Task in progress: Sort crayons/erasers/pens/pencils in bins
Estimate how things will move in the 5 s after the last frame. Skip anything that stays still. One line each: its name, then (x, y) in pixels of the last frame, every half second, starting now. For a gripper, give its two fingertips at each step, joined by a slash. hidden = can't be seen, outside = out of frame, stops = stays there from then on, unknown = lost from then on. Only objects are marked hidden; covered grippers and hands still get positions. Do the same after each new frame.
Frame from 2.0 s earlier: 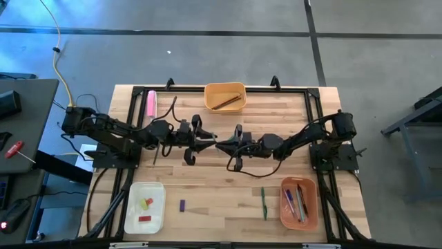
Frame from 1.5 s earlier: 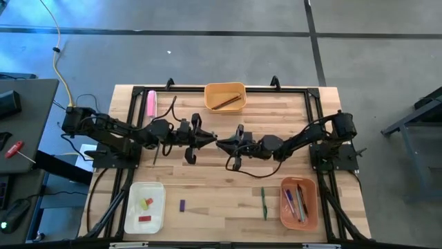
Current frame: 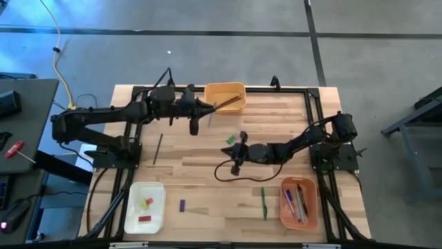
silver pencil: (212, 115) (219, 105) (226, 95) (228, 94) (228, 97) (228, 101) stops
robot's left gripper: (216, 108)/(216, 108) (232, 95)/(232, 96) (235, 86)/(235, 86) (232, 92)/(233, 92) (232, 94)/(232, 94) (231, 91)/(233, 94) (230, 89)/(230, 89) (226, 98)/(226, 98) (213, 119)/(213, 119) (205, 136)/(205, 136) (203, 152)/(203, 152)
robot's right gripper: (221, 150)/(221, 150) (226, 165)/(226, 165) (227, 167)/(227, 167) (227, 168)/(227, 168) (227, 168)/(227, 168) (227, 168)/(227, 168) (227, 167)/(227, 167) (227, 166)/(227, 166) (228, 165)/(228, 165) (225, 163)/(225, 163) (223, 170)/(223, 170)

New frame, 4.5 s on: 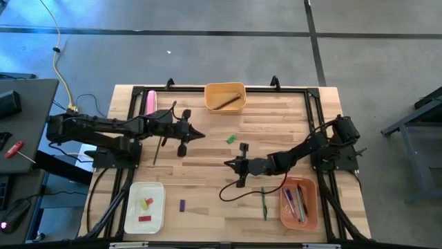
robot's left gripper: (205, 136)/(205, 136) (203, 152)/(203, 152) (197, 166)/(197, 166) (183, 180)/(183, 180) (181, 210)/(179, 212) (188, 208)/(182, 212) (186, 203)/(180, 206) (185, 203)/(181, 205) (187, 206)/(186, 206) (178, 208)/(178, 208) (155, 214)/(155, 214)
robot's right gripper: (225, 163)/(225, 163) (223, 170)/(223, 170) (226, 173)/(226, 173) stops

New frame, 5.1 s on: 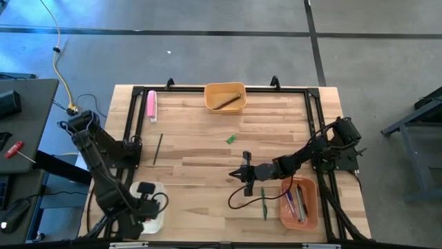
robot's left gripper: (151, 214)/(151, 214) (145, 207)/(145, 207) (148, 197)/(148, 200) (144, 198)/(144, 203) (144, 198)/(143, 206) (146, 189)/(146, 198) (147, 189)/(146, 198) (162, 162)/(163, 162) (161, 143)/(164, 146) (160, 137)/(165, 141) (161, 139)/(164, 141)

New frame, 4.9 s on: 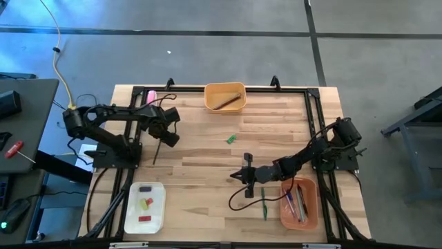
black pencil: (158, 149) (169, 144) (191, 162) (194, 162) (196, 163) (196, 164) (196, 165) (199, 165) (202, 166) stops
robot's left gripper: (160, 139)/(164, 141) (178, 136)/(178, 136) (192, 143)/(192, 143) (178, 159)/(177, 164) (176, 159)/(176, 161) (182, 163)/(181, 165) (178, 161)/(178, 165) (181, 164)/(181, 165) (185, 165)/(185, 165) stops
robot's right gripper: (230, 176)/(230, 176) (231, 176)/(231, 176) (229, 170)/(229, 170) (228, 170)/(228, 170) (228, 170)/(228, 170) (228, 170)/(228, 170) (228, 170)/(228, 170) (226, 170)/(226, 169) (220, 174)/(222, 165) (216, 174)/(217, 166) (218, 169)/(218, 167)

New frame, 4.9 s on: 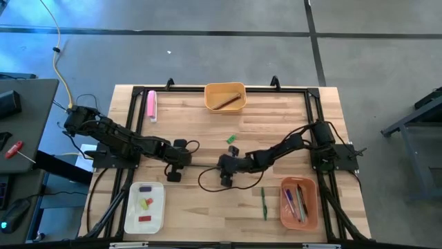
black pencil: (203, 166) (203, 165) (208, 156) (222, 125) (230, 102) (229, 97) (226, 100) (225, 105) stops
robot's left gripper: (186, 166)/(186, 166) (185, 164)/(184, 167) (192, 158)/(192, 164) (190, 157)/(190, 159) (190, 157)/(190, 158) (190, 158)/(190, 158) (190, 158)/(190, 158) (190, 156)/(190, 156) (191, 154)/(191, 154) stops
robot's right gripper: (218, 169)/(218, 167) (218, 169)/(218, 168) (222, 167)/(222, 167) (235, 123)/(235, 123) (242, 104)/(242, 103) (239, 98)/(239, 98) (239, 100)/(239, 98) (244, 92)/(245, 87) (242, 99)/(242, 99) (253, 138)/(253, 138) (261, 166)/(261, 166)

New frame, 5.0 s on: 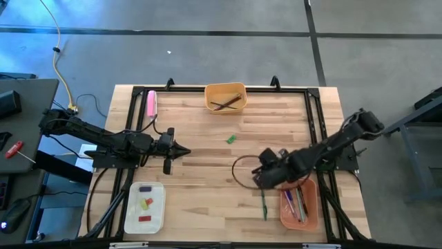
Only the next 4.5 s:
green pen: (264, 203) hidden hidden hidden hidden hidden hidden hidden (296, 203) (296, 203)
robot's right gripper: (261, 166)/(261, 166) (263, 200)/(267, 197) (260, 199)/(266, 196) (259, 196)/(260, 195) (264, 196)/(265, 195) (293, 196)/(294, 196) (292, 196)/(293, 196) (294, 198)/(299, 193) (262, 173)/(262, 172) (236, 144)/(236, 144)

